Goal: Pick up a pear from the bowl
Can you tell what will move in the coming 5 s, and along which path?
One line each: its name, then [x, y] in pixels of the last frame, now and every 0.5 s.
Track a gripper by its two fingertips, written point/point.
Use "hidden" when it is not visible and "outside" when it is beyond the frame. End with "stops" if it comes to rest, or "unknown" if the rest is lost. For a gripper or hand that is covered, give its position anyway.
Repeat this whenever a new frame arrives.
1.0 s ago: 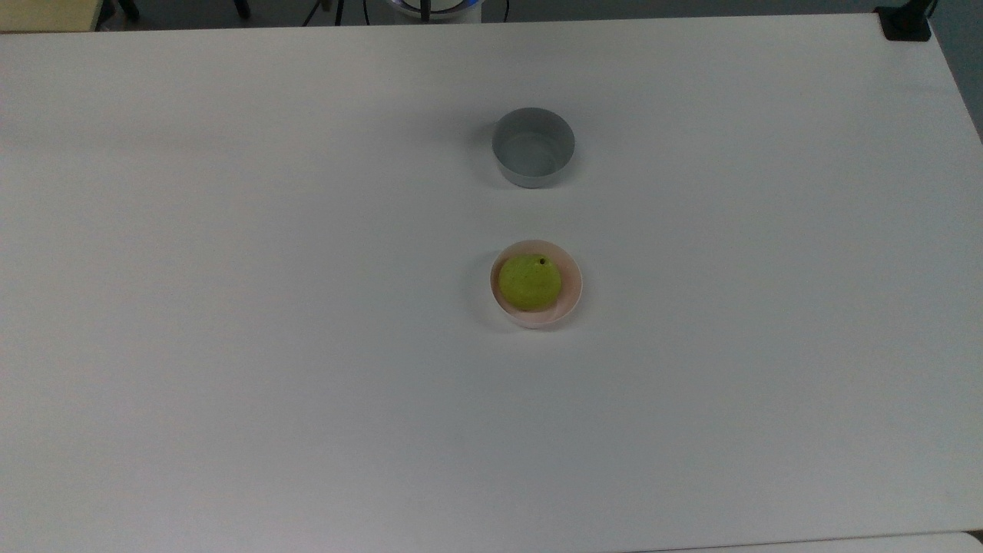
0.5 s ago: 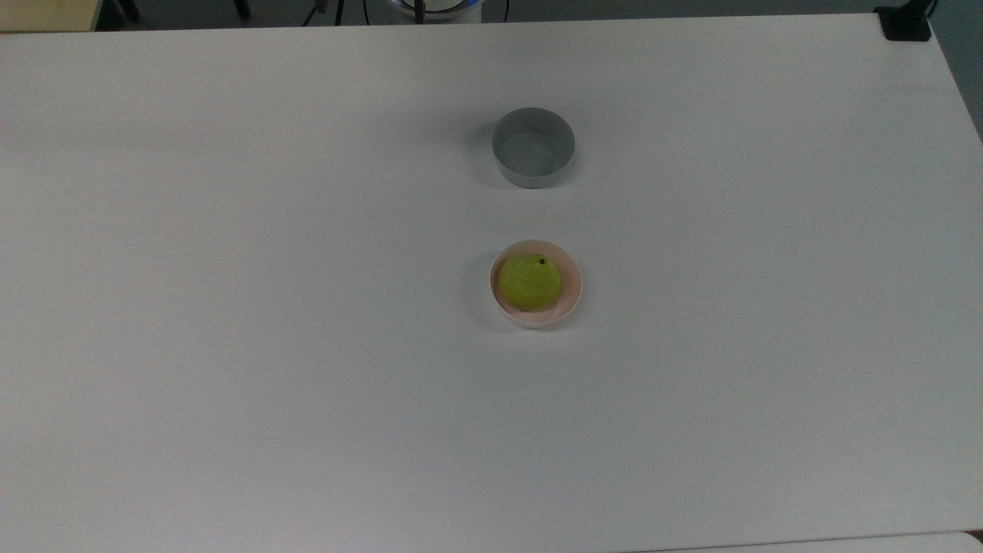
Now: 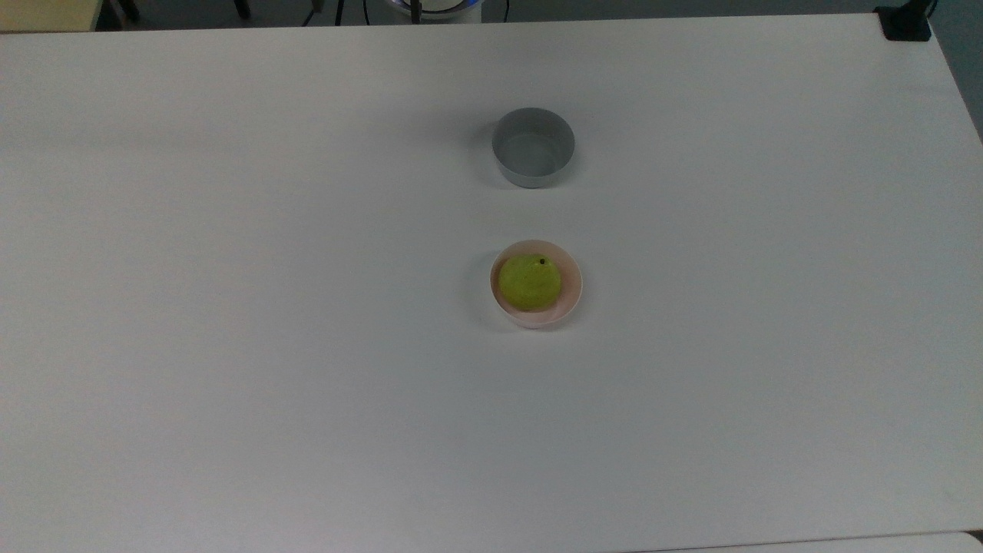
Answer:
gripper: [326, 9]/[413, 19] [328, 11]/[416, 18] [346, 45]/[435, 45] [396, 123]/[479, 114] [461, 174]/[539, 165] [486, 217]/[559, 211] [494, 244]/[563, 245] [496, 254]/[564, 259] [501, 267]/[564, 272] [505, 274]/[568, 279] [503, 276]/[565, 281]

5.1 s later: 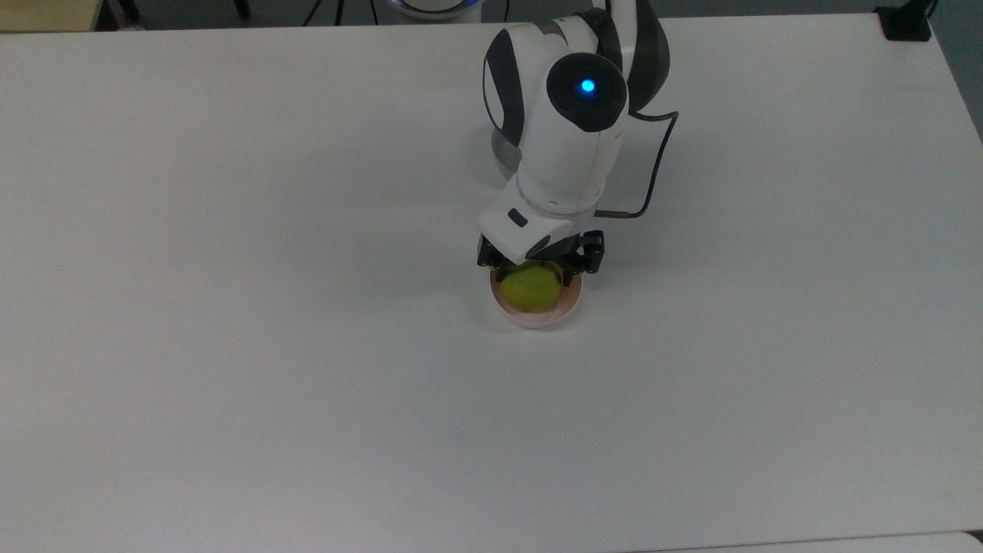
green pear: [531, 284] [535, 283] [538, 273] [531, 219] [436, 233] [375, 255] [378, 295] [376, 309] stops
gripper: [503, 277]/[565, 281] [506, 278]/[562, 282] [509, 270]/[568, 274] [505, 211]/[572, 217] [403, 224]/[470, 230] [343, 250]/[407, 251] [352, 290]/[412, 290] [342, 305]/[400, 306] [337, 304]/[406, 305] [333, 247]/[410, 249] [355, 118]/[440, 120]

